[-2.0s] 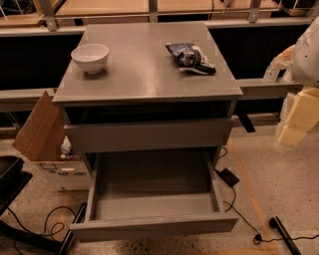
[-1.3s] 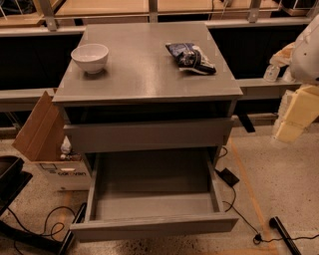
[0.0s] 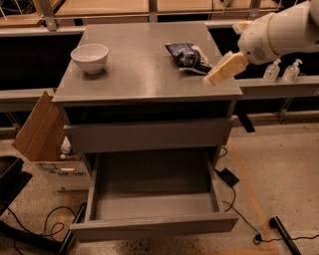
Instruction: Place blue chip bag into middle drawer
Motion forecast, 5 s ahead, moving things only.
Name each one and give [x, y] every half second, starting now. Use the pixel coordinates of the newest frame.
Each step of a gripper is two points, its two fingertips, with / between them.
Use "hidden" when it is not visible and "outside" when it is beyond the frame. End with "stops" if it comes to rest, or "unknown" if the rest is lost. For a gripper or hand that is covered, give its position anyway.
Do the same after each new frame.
robot gripper with yellow fingers: [206, 82]/[234, 26] [200, 78]/[234, 26] [198, 76]/[234, 26] [192, 76]/[227, 29] [178, 76]/[209, 35] [175, 75]/[205, 40] [171, 74]/[201, 45] [175, 73]/[198, 48] [179, 72]/[195, 52] [182, 71]/[192, 55] [182, 69]/[191, 56]

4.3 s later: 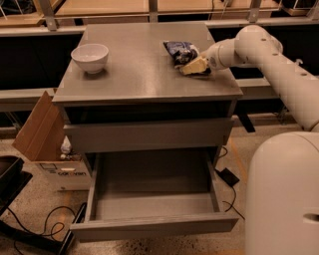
blue chip bag: [187, 57] [187, 57] [187, 56] [187, 56] [187, 55] [189, 54] [195, 45] [210, 20] [220, 10] [230, 36] [238, 74]
robot gripper with yellow fingers: [181, 71]/[192, 54] [182, 70]/[191, 55] [183, 69]/[190, 57] [183, 67]/[189, 57] [184, 67]/[189, 57] [187, 65]/[191, 57] [194, 56]/[198, 48] [208, 35]/[214, 22] [218, 27]/[224, 12] [230, 55]/[237, 37] [242, 93]/[248, 76]

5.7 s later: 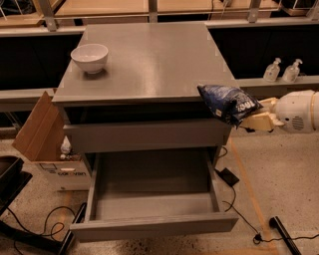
blue chip bag: [235, 107] [225, 121] [201, 155] [183, 177] [171, 188] [164, 189] [158, 179] [158, 180] [158, 180] [160, 199] [160, 199]
robot gripper with yellow fingers: [240, 123]/[245, 108] [232, 136]/[236, 122] [213, 169]/[214, 154] [196, 188]/[194, 174] [183, 198]/[181, 185] [172, 198]/[172, 186] [162, 187]/[162, 178] [163, 187]/[163, 178] [162, 187]/[162, 178] [157, 198]/[172, 169] [159, 203]/[178, 166]

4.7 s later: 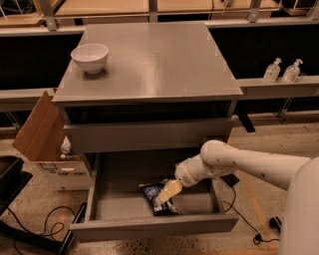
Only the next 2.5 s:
robot gripper with yellow fingers: [157, 201]/[176, 165] [161, 204]/[179, 166] [179, 196]/[202, 154] [204, 183]/[234, 136] [227, 162]/[275, 109] [242, 144]/[306, 89]

